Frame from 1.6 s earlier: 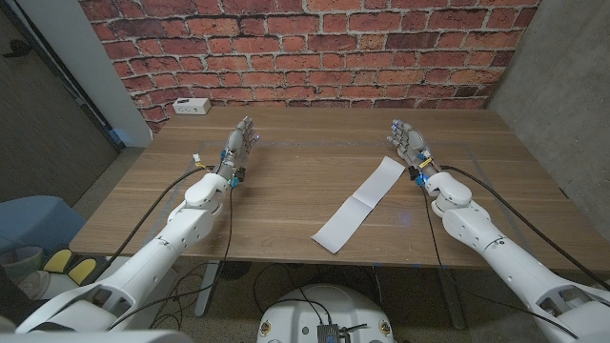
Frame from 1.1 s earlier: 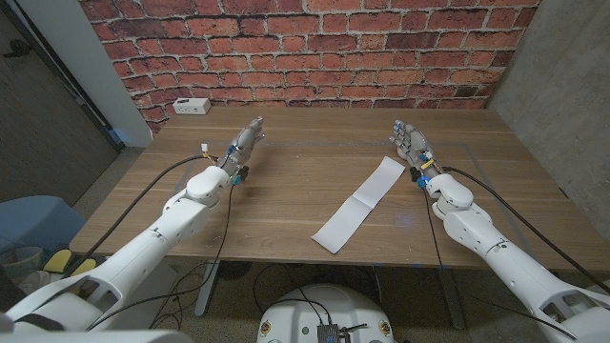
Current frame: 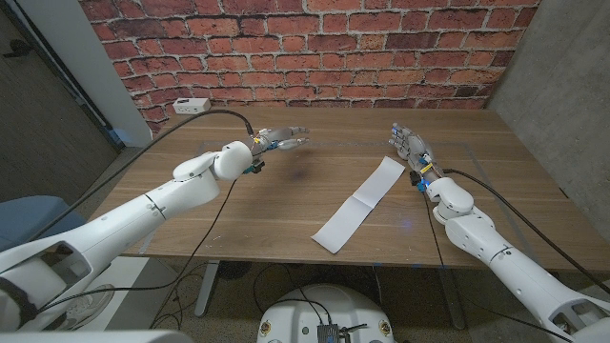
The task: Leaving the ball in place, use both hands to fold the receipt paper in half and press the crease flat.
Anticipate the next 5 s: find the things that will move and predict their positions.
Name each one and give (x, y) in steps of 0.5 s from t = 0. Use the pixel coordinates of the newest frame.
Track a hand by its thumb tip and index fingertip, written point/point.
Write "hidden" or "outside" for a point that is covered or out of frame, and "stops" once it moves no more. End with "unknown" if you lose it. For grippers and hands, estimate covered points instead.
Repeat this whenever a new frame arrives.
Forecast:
left robot hand: (309, 140)/(309, 130) (317, 152)/(319, 141) (324, 163)/(329, 153) (329, 177)/(336, 170) (334, 191)/(343, 188) (329, 198)/(343, 199) (327, 204)/(343, 206) (326, 210)/(343, 211) stops
right robot hand: (390, 141)/(394, 125) (392, 143)/(394, 127) (393, 144)/(395, 129) (396, 148)/(396, 133) (398, 152)/(396, 137) (396, 154)/(394, 140) (392, 155)/(392, 143) (389, 154)/(390, 143) (385, 153)/(384, 141) (376, 151)/(377, 138) (380, 152)/(383, 141)

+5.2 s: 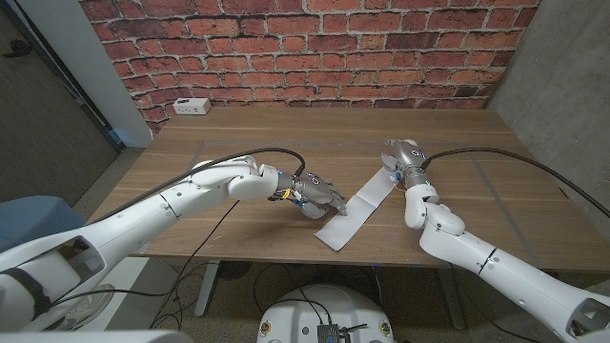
white receipt paper: (364, 202) (364, 202) (363, 202) (362, 201) (360, 200) (359, 196) (360, 192) (359, 192) (355, 196) (353, 198) (351, 199)
white ball: (409, 150) (410, 148) (411, 146) (418, 141) (420, 142) (420, 143) hidden (415, 146) stops
left robot hand: (329, 210)/(346, 213) (328, 210)/(346, 213) (327, 209)/(345, 213) (326, 208)/(344, 212) (327, 206)/(345, 210) (327, 204)/(344, 208) (327, 200)/(344, 205) (328, 197)/(345, 202) stops
right robot hand: (382, 153)/(385, 143) (389, 163)/(391, 154) (391, 166)/(396, 158) (393, 167)/(396, 160) (389, 161)/(392, 156) (388, 154)/(391, 149) (386, 151)/(388, 145) (381, 157)/(384, 151) (376, 168)/(378, 163) (372, 173)/(373, 167) (367, 176)/(369, 170)

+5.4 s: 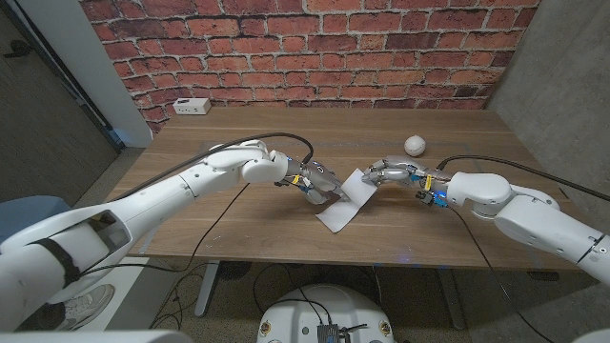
left robot hand: (330, 197)/(348, 199) (330, 200)/(342, 195) (330, 200)/(338, 189) (333, 194)/(342, 179) (335, 189)/(346, 174) (335, 189)/(348, 174) (335, 182)/(347, 171) (337, 172)/(345, 164) (338, 167)/(346, 163) (336, 166)/(343, 165) (332, 174)/(339, 175)
right robot hand: (363, 178)/(365, 172) (366, 182)/(368, 176) (369, 185)/(371, 178) (368, 186)/(370, 179) (365, 183)/(370, 181) (362, 176)/(368, 184) (365, 182)/(362, 184) (356, 197)/(351, 195) (345, 212)/(339, 207) (338, 219)/(333, 212) (341, 208)/(338, 200)

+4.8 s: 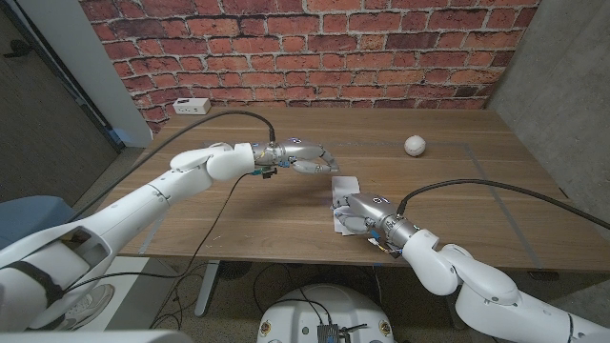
left robot hand: (332, 170)/(338, 170) (332, 181)/(340, 184) (337, 189)/(346, 196) (341, 200)/(348, 208) stops
right robot hand: (337, 216)/(334, 209) (347, 196)/(344, 186) (350, 181)/(347, 172) (345, 172)/(341, 163) (343, 167)/(334, 160) (336, 169)/(328, 164) (333, 171)/(328, 166) (338, 170)/(336, 163) (338, 175)/(341, 169) (336, 177)/(340, 171) (344, 176)/(346, 169)

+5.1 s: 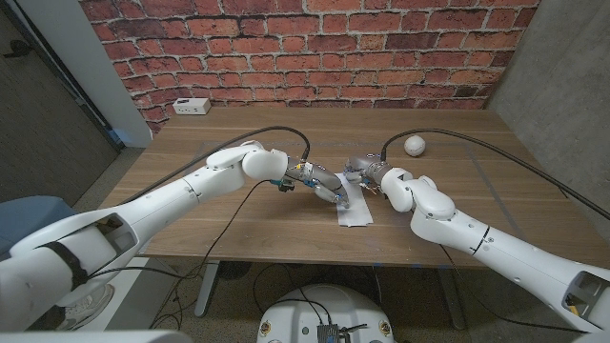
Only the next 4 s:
white receipt paper: (353, 199) (354, 198) (355, 197) (356, 197) (350, 195) (344, 193) stops
left robot hand: (341, 202)/(348, 207) (342, 200)/(349, 206) (344, 199)/(350, 205) (345, 199)/(351, 205) (346, 190)/(354, 193) (347, 180)/(356, 181) (339, 161)/(347, 157) (325, 135)/(330, 126) (316, 119)/(320, 107)
right robot hand: (345, 175)/(347, 169) (349, 168)/(350, 160) (349, 173)/(351, 167) (348, 172)/(351, 167) (354, 165)/(354, 160) (361, 158)/(358, 152) (371, 146)/(367, 139) (384, 130)/(381, 120) (392, 120)/(389, 110)

